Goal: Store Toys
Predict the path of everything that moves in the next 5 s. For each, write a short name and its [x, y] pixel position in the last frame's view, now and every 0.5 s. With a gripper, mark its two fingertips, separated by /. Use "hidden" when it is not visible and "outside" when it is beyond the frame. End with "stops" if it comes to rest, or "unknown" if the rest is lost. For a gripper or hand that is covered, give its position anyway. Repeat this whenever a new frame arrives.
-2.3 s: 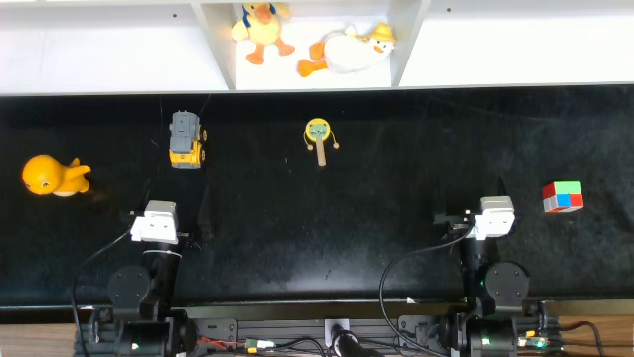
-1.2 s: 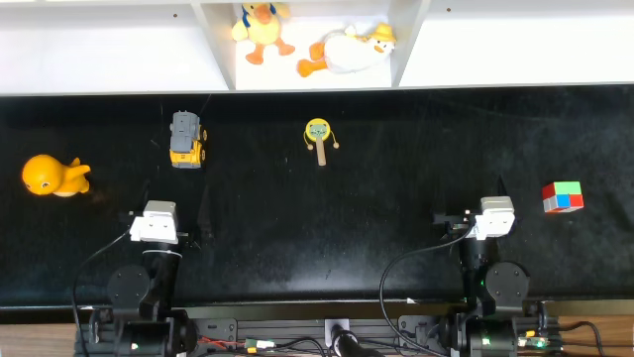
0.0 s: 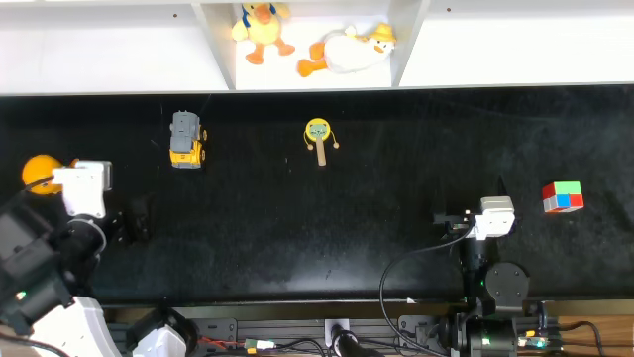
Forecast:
orange rubber dinosaur toy: [54, 176] [54, 176] [54, 176] [54, 176] [54, 176] [54, 176] [54, 176] [53, 166] [52, 121] [51, 83] [52, 76]
robot's left gripper: [104, 189]/[156, 191] [53, 201]/[109, 200] [9, 214]/[66, 209] [3, 210]/[60, 206] [7, 190]/[60, 187] [9, 186]/[60, 181] [25, 182]/[56, 180] [32, 178]/[34, 178] [30, 146]/[32, 146] [41, 95]/[43, 94] [35, 68]/[37, 67]

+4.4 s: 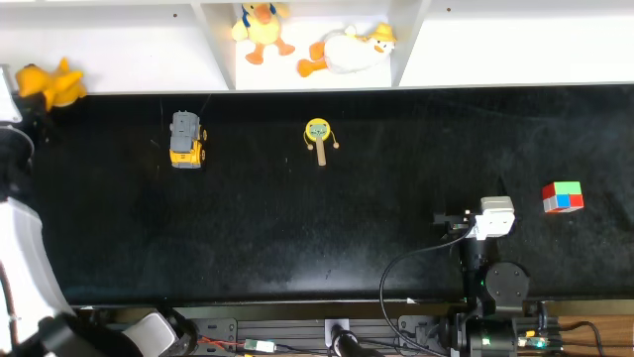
orange rubber dinosaur toy: [51, 84] [52, 77] [53, 70] [54, 63] [55, 59] [55, 55] stops
robot's left gripper: [37, 96]/[39, 96] [36, 71]/[37, 71] [40, 75]/[42, 75] [44, 69]/[46, 69] [47, 62]/[49, 61] [30, 57]/[76, 47] [27, 57]/[79, 46] [25, 54]/[77, 43] [26, 60]/[77, 48] [22, 63]/[75, 50] [27, 84]/[83, 72]

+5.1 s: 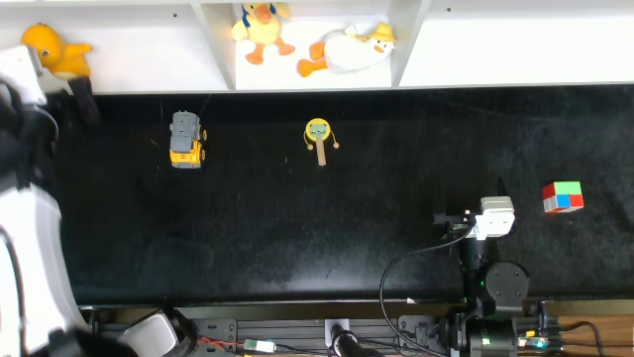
grey and yellow toy truck: [187, 140] [187, 140] [187, 140] [187, 140] [187, 140] [187, 140] [187, 140] [186, 139] [183, 138] [174, 122] [164, 71]
robot's left gripper: [30, 95]/[87, 83] [117, 172]/[166, 165] [162, 172]/[206, 171] [156, 146]/[200, 150] [157, 145]/[200, 152] [161, 141]/[204, 148] [161, 136]/[201, 143] [173, 137]/[191, 140] [169, 137]/[189, 140] [157, 120]/[178, 124] [145, 66]/[166, 69]

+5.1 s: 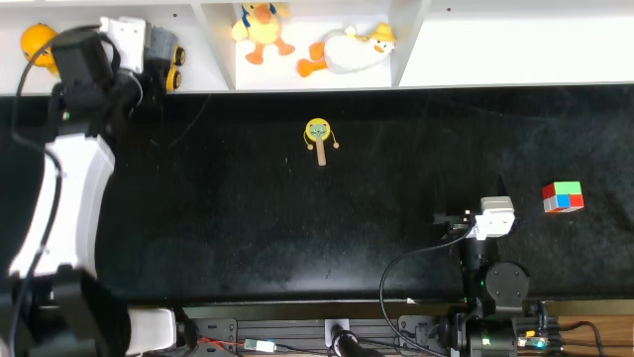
grey and yellow toy truck: [161, 60] [168, 58] [174, 56] stops
robot's left gripper: [147, 58]/[167, 61] [161, 52]/[180, 54] [151, 63]/[197, 67] [146, 83]/[194, 88] [141, 124]/[193, 131] [132, 153]/[193, 162] [152, 180]/[207, 187] stops
robot's right gripper: [442, 179]/[499, 176] [442, 179]/[499, 176] [442, 179]/[499, 176] [442, 179]/[499, 176] [442, 179]/[499, 176] [442, 179]/[499, 176] [442, 179]/[499, 176] [442, 179]/[499, 176] [442, 179]/[499, 176] [414, 184]/[467, 187] [352, 175]/[404, 176]

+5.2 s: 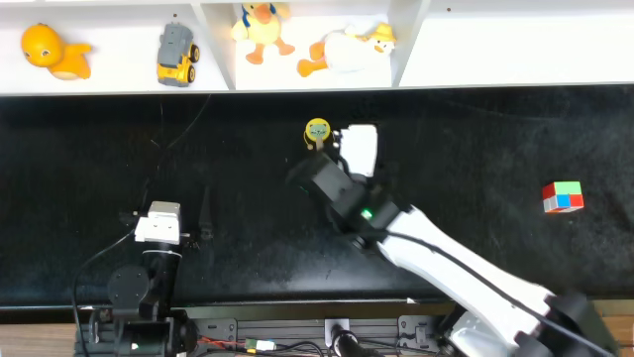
yellow rattle drum: [319, 137] [319, 137] hidden hidden hidden hidden hidden [448, 143] [447, 73] [446, 53] [446, 46]
robot's right gripper: [329, 165]/[380, 164] [318, 156]/[365, 156] [304, 160]/[349, 156] [303, 164]/[347, 158] [321, 161]/[326, 161] [338, 173]/[343, 173] [423, 188]/[429, 189] [463, 160]/[468, 161] [454, 94]/[459, 93] [449, 72]/[454, 71] [432, 71]/[461, 66]

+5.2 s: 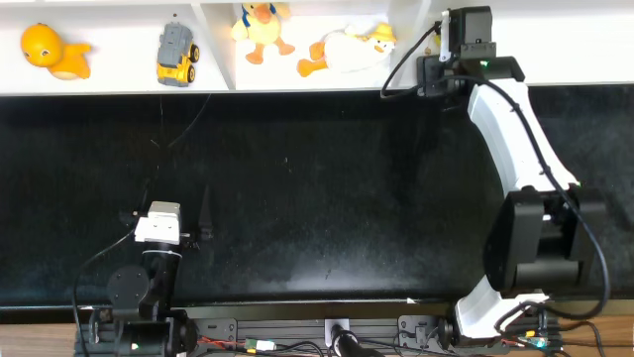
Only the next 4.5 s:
robot's right gripper: [427, 78]/[469, 71] [444, 133]/[496, 126] [451, 168]/[505, 161] [484, 166]/[539, 167] [555, 221]/[613, 219] [559, 220]/[610, 216] [550, 204]/[598, 203] [540, 200]/[587, 199] [540, 203]/[586, 202] [552, 203]/[575, 204]

